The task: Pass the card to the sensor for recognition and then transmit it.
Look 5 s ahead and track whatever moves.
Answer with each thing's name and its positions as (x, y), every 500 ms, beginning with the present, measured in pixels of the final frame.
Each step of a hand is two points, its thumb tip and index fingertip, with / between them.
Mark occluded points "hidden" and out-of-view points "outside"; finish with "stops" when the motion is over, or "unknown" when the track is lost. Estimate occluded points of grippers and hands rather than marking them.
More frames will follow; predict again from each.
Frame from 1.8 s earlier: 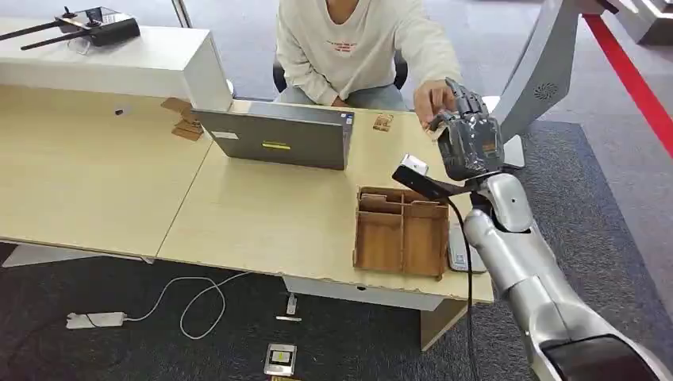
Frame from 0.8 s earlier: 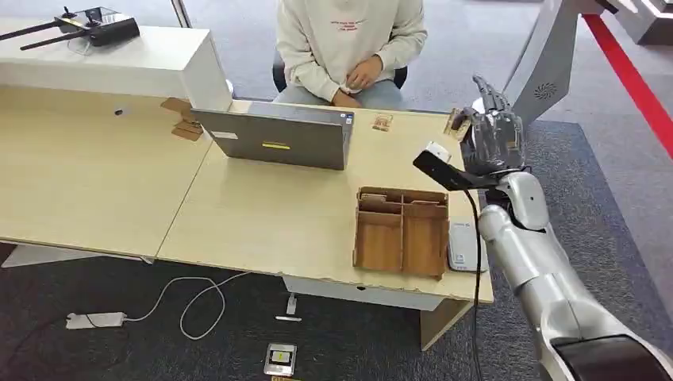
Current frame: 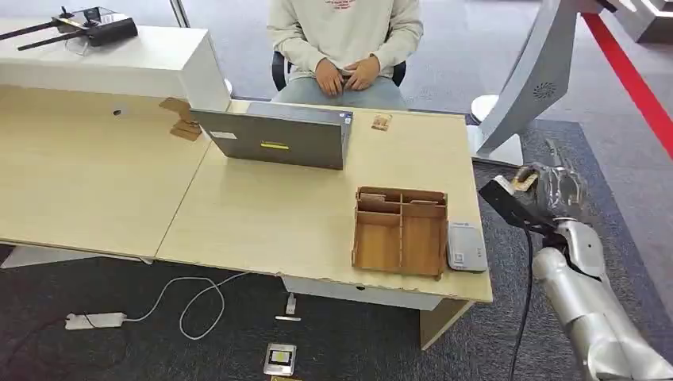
tan printed card: (525, 180) (519, 197) (514, 214) (509, 231) (508, 245) (517, 238) (525, 228) (518, 220) (494, 229) (485, 235) (489, 241)
robot hand: (519, 179)/(530, 166) (514, 195)/(524, 183) (509, 212)/(519, 200) (504, 228)/(513, 217) (502, 244)/(512, 232) (510, 237)/(521, 225) (519, 227)/(530, 214) (511, 218)/(523, 205) (487, 227)/(497, 215) (480, 233)/(490, 220) (484, 240)/(493, 226)

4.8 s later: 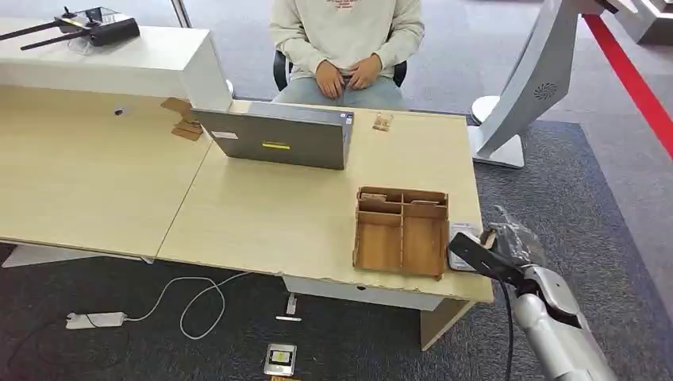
tan printed card: (488, 241) (491, 242) (517, 184) (529, 113) (497, 106) (459, 107) (419, 110) (387, 113) (386, 116) stops
robot hand: (483, 239)/(492, 225) (486, 241)/(494, 228) (512, 184)/(523, 174) (539, 111)/(557, 97) (491, 105)/(506, 91) (487, 106)/(500, 81) (493, 109)/(504, 71) (496, 117)/(505, 68) (483, 150)/(495, 97) (470, 183)/(484, 126) (456, 210)/(472, 150)
human hand on the left: (344, 82)/(342, 95) (344, 83)/(342, 97) (345, 103)/(343, 111) (344, 104)/(342, 112) (342, 105)/(340, 112) (343, 105)/(341, 112) (344, 105)/(342, 112) (345, 104)/(343, 111) (347, 101)/(344, 110) stops
human hand on the right: (348, 69)/(347, 86) (350, 69)/(349, 85) (427, 96)/(443, 104) (473, 109)/(493, 112) (470, 108)/(489, 100) (444, 105)/(459, 100) (414, 103)/(424, 104) (387, 100)/(393, 106) (377, 94)/(381, 103) (367, 88)/(369, 99) (359, 83)/(360, 97)

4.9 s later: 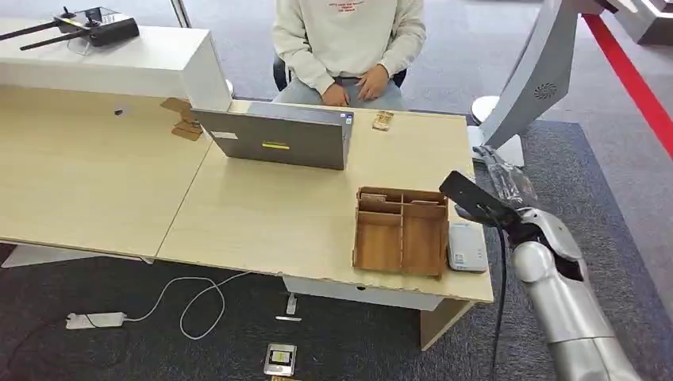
tan printed card: (424, 203) hidden hidden hidden hidden hidden hidden hidden (429, 202) (432, 194) (479, 135)
robot hand: (460, 209)/(476, 149) (440, 210)/(452, 154) (421, 211)/(428, 158) (419, 208)/(428, 155) (429, 213)/(437, 163) (429, 215)/(439, 168) (427, 213)/(435, 169) (424, 212)/(432, 169) (424, 205)/(431, 188) (426, 195)/(435, 183) (474, 130)/(486, 119)
human hand on the right: (359, 83)/(360, 97) (359, 83)/(360, 97) (359, 83)/(360, 97) (359, 83)/(360, 97) (359, 83)/(360, 97) (359, 83)/(360, 97) (359, 83)/(360, 97) (359, 83)/(360, 97) (359, 83)/(360, 97) (359, 83)/(360, 97) (377, 60)/(379, 73)

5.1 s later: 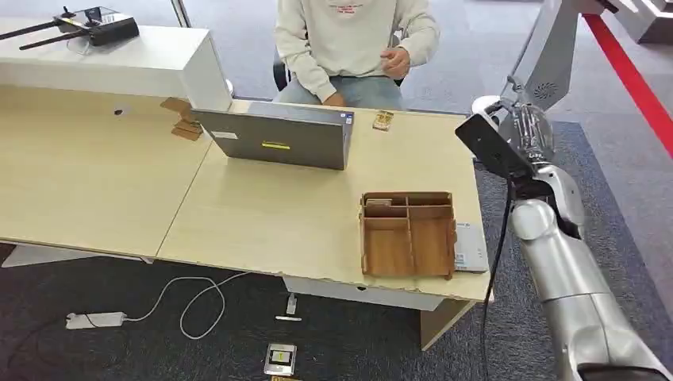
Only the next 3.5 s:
tan printed card: (491, 120) (483, 121) (474, 122) (455, 134) (436, 146) (417, 158) hidden hidden
robot hand: (486, 115)/(498, 103) (481, 115)/(495, 102) (476, 115)/(491, 101) (503, 186)/(524, 170) (530, 257)/(556, 239) (557, 328)/(589, 307) outside outside
human hand on the left: (346, 103)/(343, 111) (343, 104)/(340, 111) (340, 105)/(336, 112) (364, 118)/(363, 124) (389, 131)/(390, 136) (413, 143)/(417, 148) (425, 171)/(424, 189) (432, 187)/(428, 213)
human hand on the right: (382, 54)/(384, 67) (416, 91)/(423, 97) (451, 127)/(463, 126) (435, 145)/(445, 148) (418, 163)/(428, 170) (402, 181)/(410, 193) (406, 180)/(413, 192) (408, 180)/(414, 192)

